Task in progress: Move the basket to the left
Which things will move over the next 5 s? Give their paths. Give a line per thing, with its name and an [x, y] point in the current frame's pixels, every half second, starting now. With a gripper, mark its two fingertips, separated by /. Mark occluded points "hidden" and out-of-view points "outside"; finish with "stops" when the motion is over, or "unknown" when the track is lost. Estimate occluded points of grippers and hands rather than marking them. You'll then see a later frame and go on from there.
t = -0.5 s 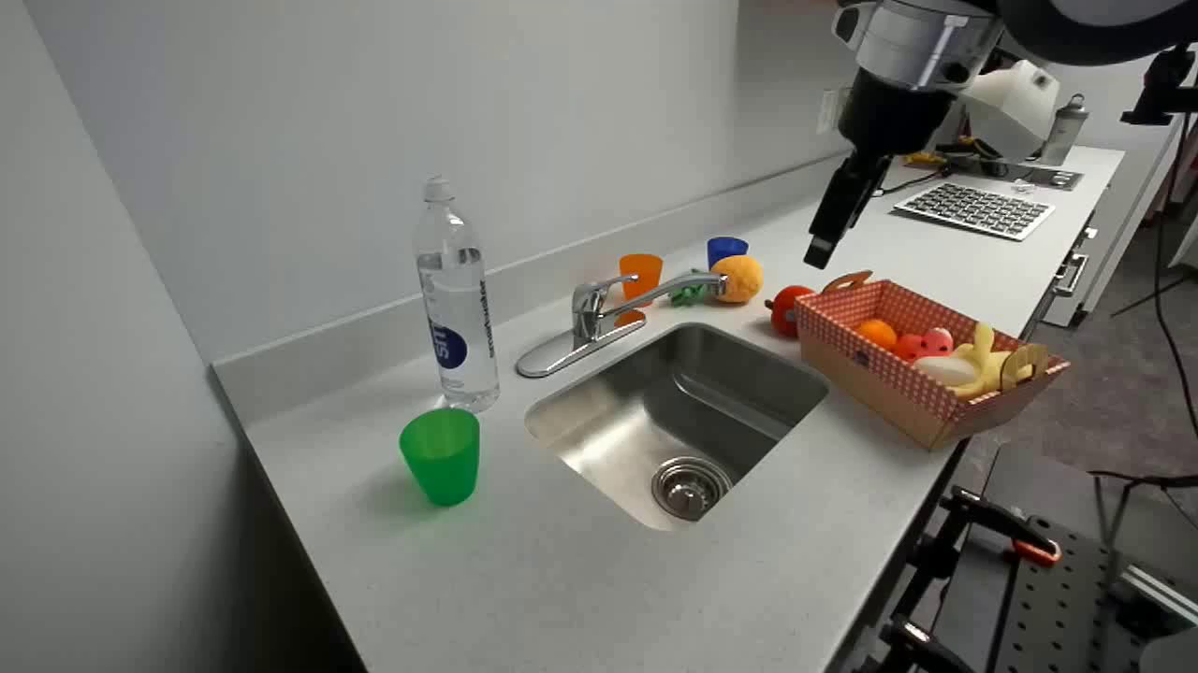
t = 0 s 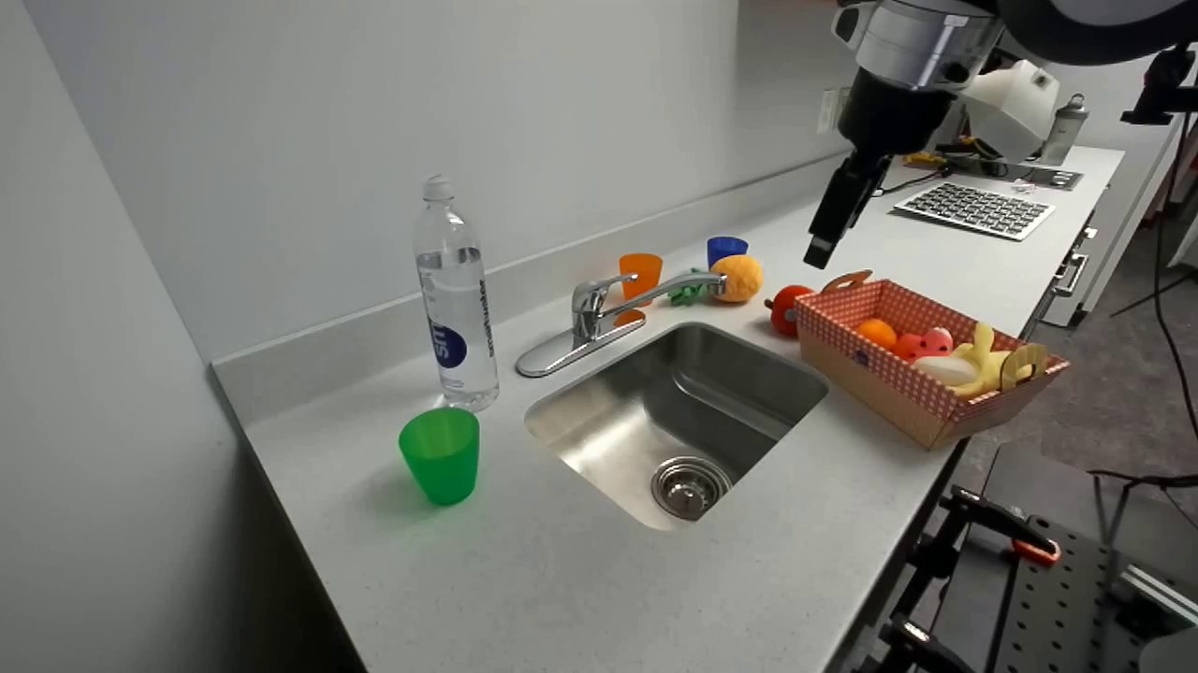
red checkered basket of toy fruit: [919, 363] [919, 363] [919, 363] [919, 363] [919, 363] [914, 364] [904, 366] [894, 368] [863, 372] [838, 384] [819, 402]
gripper: [842, 223]/[815, 261] [842, 223]/[815, 261] [858, 232]/[818, 263] [867, 253]/[815, 276] [858, 292]/[807, 314] [856, 319]/[808, 344] [840, 337]/[808, 357] [820, 349]/[814, 353] [795, 352]/[792, 355] [773, 371]/[771, 375] [753, 397]/[751, 402]

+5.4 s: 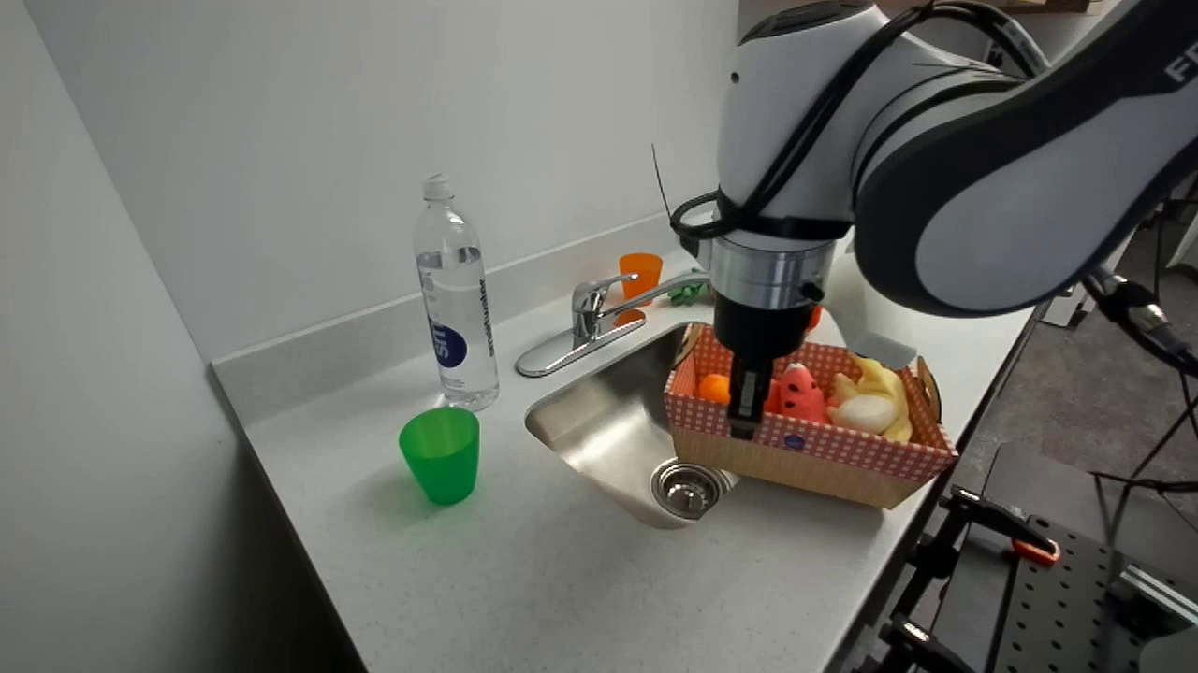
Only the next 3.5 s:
red checkered basket of toy fruit: [807, 419] [798, 443] [781, 467] [763, 473] [752, 482] [750, 490] stops
gripper: [741, 426]/[740, 432] [737, 459]/[737, 466] [724, 485]/[725, 494] [716, 498]/[719, 507] [718, 511]/[721, 521] [719, 513]/[731, 541] [706, 473]/[744, 557] [695, 429]/[743, 527]

